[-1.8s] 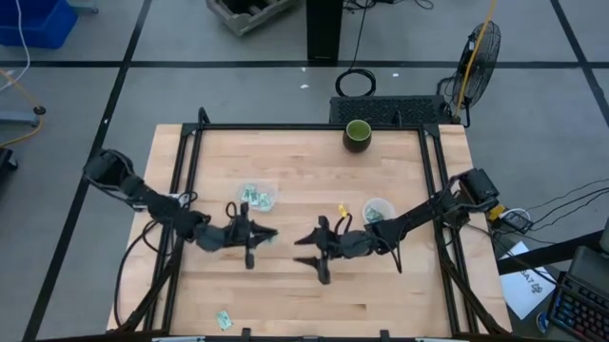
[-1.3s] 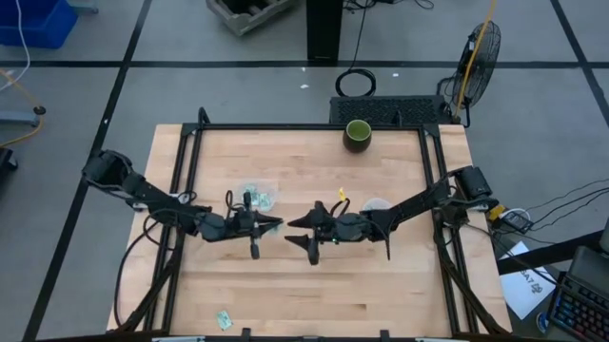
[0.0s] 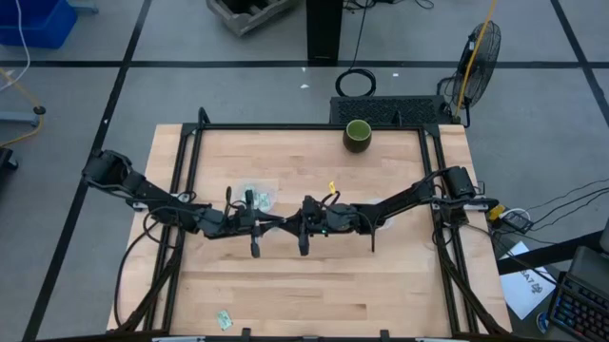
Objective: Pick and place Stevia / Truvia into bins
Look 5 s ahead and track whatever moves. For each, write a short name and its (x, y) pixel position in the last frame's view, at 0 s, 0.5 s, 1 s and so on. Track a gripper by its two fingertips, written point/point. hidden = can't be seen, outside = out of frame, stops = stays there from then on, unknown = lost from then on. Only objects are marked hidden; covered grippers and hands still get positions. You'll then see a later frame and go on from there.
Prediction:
green sweetener packet: (276, 226) (306, 222) (335, 218) (356, 216) (362, 216) (368, 217) hidden hidden hidden hidden hidden
robot's left gripper: (284, 218)/(284, 220) (281, 217)/(283, 227) (277, 231)/(277, 251) (277, 235)/(276, 254) (277, 235)/(276, 255) (270, 251)/(266, 269) (229, 287)/(226, 297) (220, 304)/(221, 315) (218, 314)/(220, 330) (226, 298)/(226, 316) (223, 305)/(220, 315)
robot's right gripper: (276, 224)/(276, 223) (280, 228)/(280, 228) (334, 219)/(334, 219) (364, 214)/(364, 214) (378, 218)/(379, 217) (364, 219)/(373, 212) (339, 226)/(346, 214) (336, 222)/(344, 208) stops

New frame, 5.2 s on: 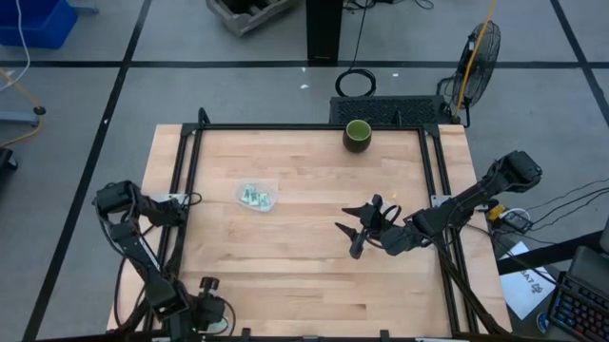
green sweetener packet: (221, 322) (222, 322) hidden (241, 282) hidden hidden hidden hidden hidden hidden hidden
robot's left gripper: (219, 313)/(216, 323) (222, 320)/(220, 327) (224, 325)/(222, 332) (237, 282)/(238, 288) (246, 263)/(250, 275) (252, 257)/(254, 263) (248, 231)/(248, 232) (245, 224)/(246, 226) (239, 231)/(246, 244) (238, 233)/(244, 244) (243, 240)/(243, 240)

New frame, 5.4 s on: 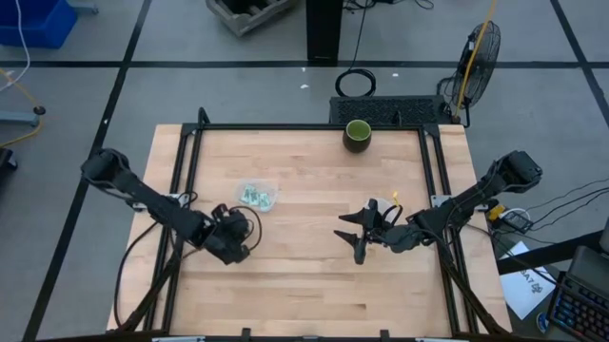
robot's left gripper: (248, 230)/(249, 233) (251, 196)/(251, 197) (254, 191)/(261, 201) (249, 218)/(247, 228) (228, 233)/(224, 243) (221, 214)/(217, 224) (226, 205)/(224, 215) stops
robot's right gripper: (334, 230)/(338, 217) (334, 230)/(338, 217) (334, 231)/(338, 218) (343, 241)/(345, 226) (372, 234)/(367, 219) (378, 217)/(374, 203) stops

